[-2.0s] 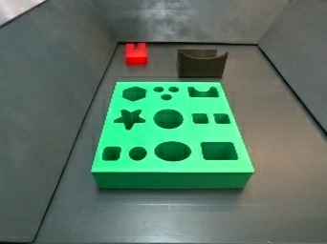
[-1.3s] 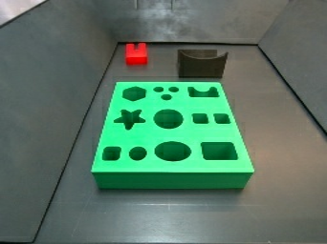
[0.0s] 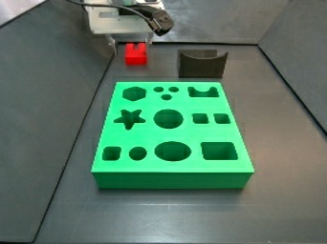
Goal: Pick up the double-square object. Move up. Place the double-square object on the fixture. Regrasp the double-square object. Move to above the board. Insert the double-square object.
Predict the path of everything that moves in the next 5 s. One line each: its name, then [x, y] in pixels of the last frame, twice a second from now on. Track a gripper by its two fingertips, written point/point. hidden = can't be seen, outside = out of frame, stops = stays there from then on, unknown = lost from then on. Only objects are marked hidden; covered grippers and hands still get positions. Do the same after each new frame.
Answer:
red double-square block: [136, 53] [134, 53] [133, 53] [133, 52] [133, 47] [133, 35] [132, 23] [130, 6] hidden [141, 0] [155, 0]
gripper: [146, 53]/[119, 54] [148, 59]/[122, 61] [139, 59]/[128, 60] [140, 57]/[128, 58] [141, 53]/[129, 54] [140, 40]/[128, 41] [140, 29]/[128, 30] [139, 12]/[126, 13] outside outside outside

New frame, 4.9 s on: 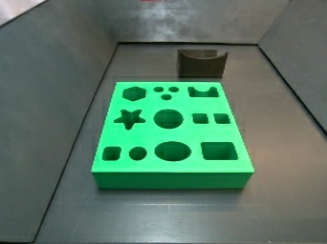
red double-square block: [152, 0] [167, 0] [181, 0] [192, 3] [202, 6] [203, 19] [202, 45] [202, 56] stops
gripper: outside outside [191, 4]/[175, 6] [204, 6]/[188, 7] [216, 6]/[200, 7] [214, 22]/[199, 22] [211, 49]/[197, 48] [211, 58]/[197, 57] [221, 55]/[190, 54] [226, 31]/[193, 30] [232, 13]/[196, 11]

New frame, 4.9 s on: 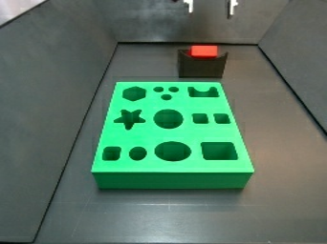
gripper: [230, 16]/[195, 15] [235, 2]/outside [234, 3]/outside [232, 2]/outside outside outside outside [221, 19]/[188, 19] [217, 42]/[186, 43] [216, 54]/[187, 55] [210, 55]/[192, 56]

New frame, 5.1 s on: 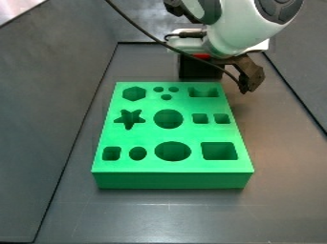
red double-square block: [202, 57] [208, 32] [219, 5] hidden hidden hidden hidden [183, 4] [209, 24] [226, 56] [225, 82]
gripper: [208, 56]/[194, 56] [218, 35]/[204, 35] [227, 8]/[211, 8] outside outside outside outside outside [229, 9]/[199, 10] [241, 57]/[215, 59] [239, 81]/[216, 83]

